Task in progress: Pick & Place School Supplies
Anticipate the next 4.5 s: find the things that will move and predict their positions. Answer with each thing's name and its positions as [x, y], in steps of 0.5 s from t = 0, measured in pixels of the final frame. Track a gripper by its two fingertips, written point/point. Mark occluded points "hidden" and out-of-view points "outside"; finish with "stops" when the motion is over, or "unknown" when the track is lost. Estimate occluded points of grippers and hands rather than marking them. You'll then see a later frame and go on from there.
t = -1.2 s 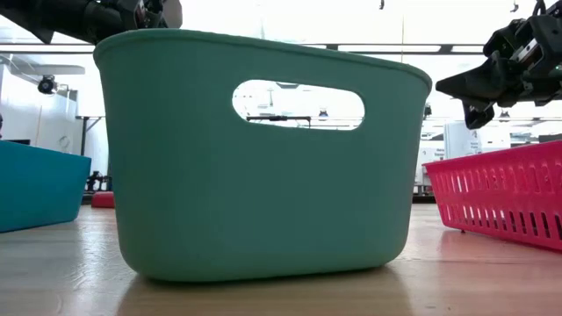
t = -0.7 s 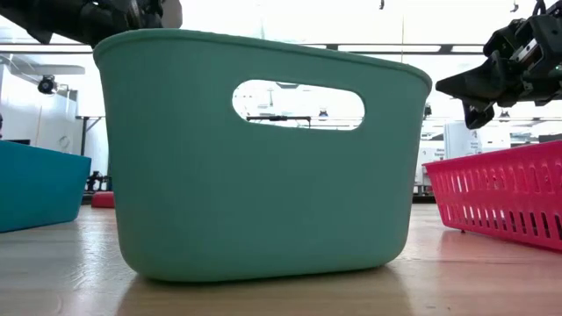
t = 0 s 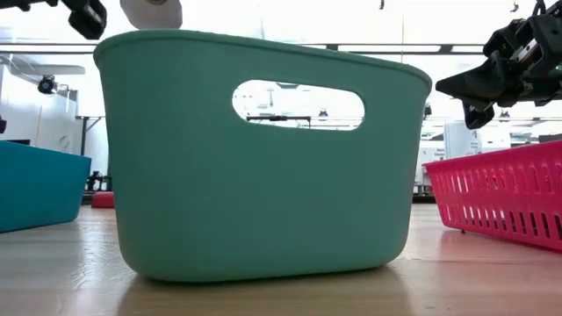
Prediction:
left gripper: outside [124, 32]/[120, 32] [128, 50]/[125, 51] [134, 70]/[130, 71] [138, 87]/[134, 89] stops

